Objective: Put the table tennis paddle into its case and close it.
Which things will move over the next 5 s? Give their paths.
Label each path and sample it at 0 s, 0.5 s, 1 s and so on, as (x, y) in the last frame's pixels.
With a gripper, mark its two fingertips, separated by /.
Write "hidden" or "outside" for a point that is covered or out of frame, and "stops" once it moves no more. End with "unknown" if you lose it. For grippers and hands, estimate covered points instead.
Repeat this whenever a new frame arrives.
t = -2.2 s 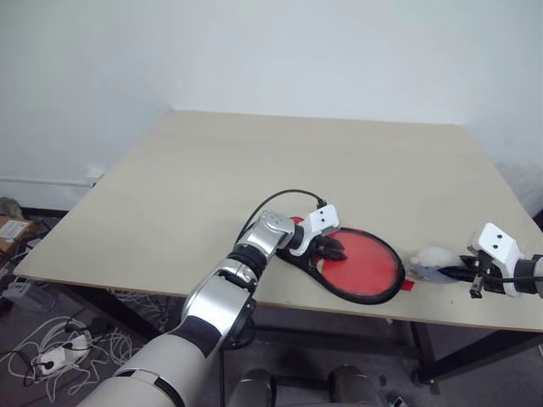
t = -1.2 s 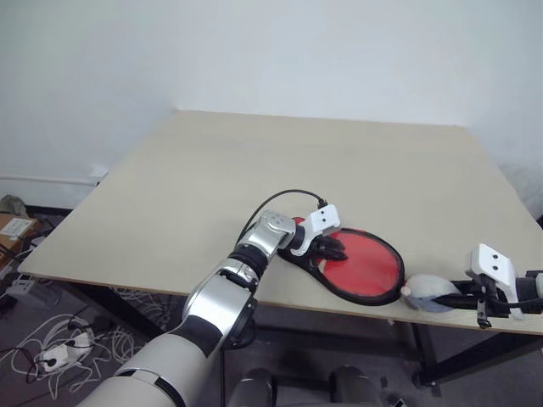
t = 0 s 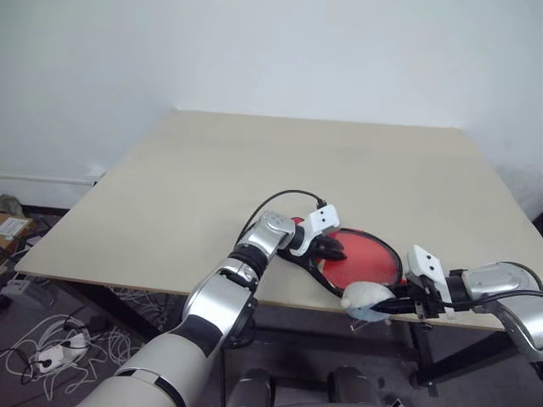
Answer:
white and blue plush zipper charm: (368, 301) (344, 290) (321, 278) (308, 275) (294, 267) (291, 265) stops
red and black paddle case: (344, 263) (343, 262) (342, 261) (341, 260) (334, 257) stops
left gripper: (347, 258)/(344, 248) (347, 258)/(344, 248) (346, 258)/(343, 248) (345, 258)/(343, 248) (336, 254)/(333, 244) (332, 252)/(330, 242) (331, 252)/(331, 237) (324, 246)/(326, 228) (317, 238)/(314, 220) (310, 231)/(302, 211) (297, 256)/(299, 234)
right gripper: (369, 308)/(376, 293) (345, 297)/(352, 282) (321, 283)/(327, 270) (307, 279)/(315, 266) (294, 270)/(302, 259) (291, 268)/(299, 257) stops

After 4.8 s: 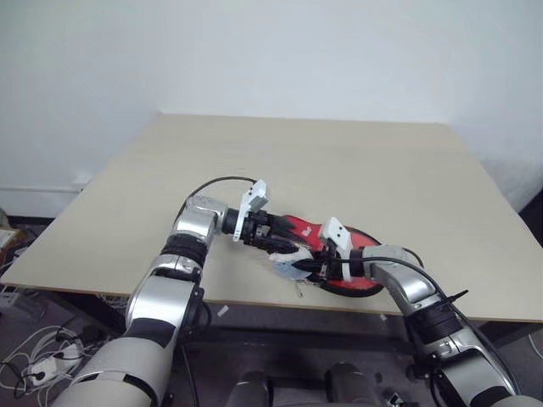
white and blue plush zipper charm: (291, 262) (293, 261) (296, 261) (297, 261) (297, 261) (290, 259) (278, 254) (267, 245) (250, 233) (241, 220) (240, 213)
left gripper: (299, 249)/(295, 226) (294, 266)/(305, 244) (292, 266)/(300, 251) (292, 265)/(300, 252) (292, 265)/(298, 253) (285, 263)/(290, 252) (273, 258)/(278, 248) (261, 249)/(265, 239) (246, 237)/(247, 227) (239, 224)/(236, 216) (240, 220)/(235, 207)
right gripper: (290, 265)/(299, 254) (291, 265)/(300, 252) (292, 266)/(302, 248) (320, 262)/(329, 246) (336, 256)/(341, 248) (336, 253)/(339, 250) stops

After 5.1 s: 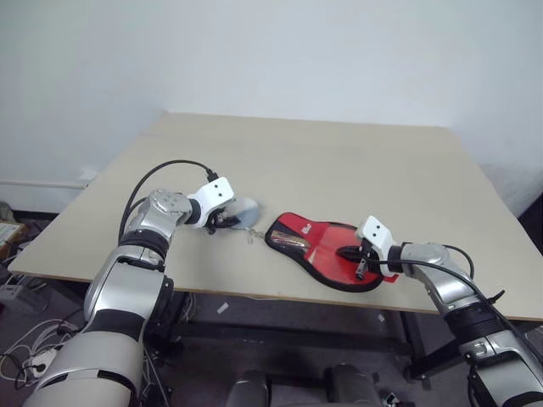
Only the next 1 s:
left gripper: (241, 220)/(235, 205) (241, 216)/(231, 197) (227, 198)/(210, 181)

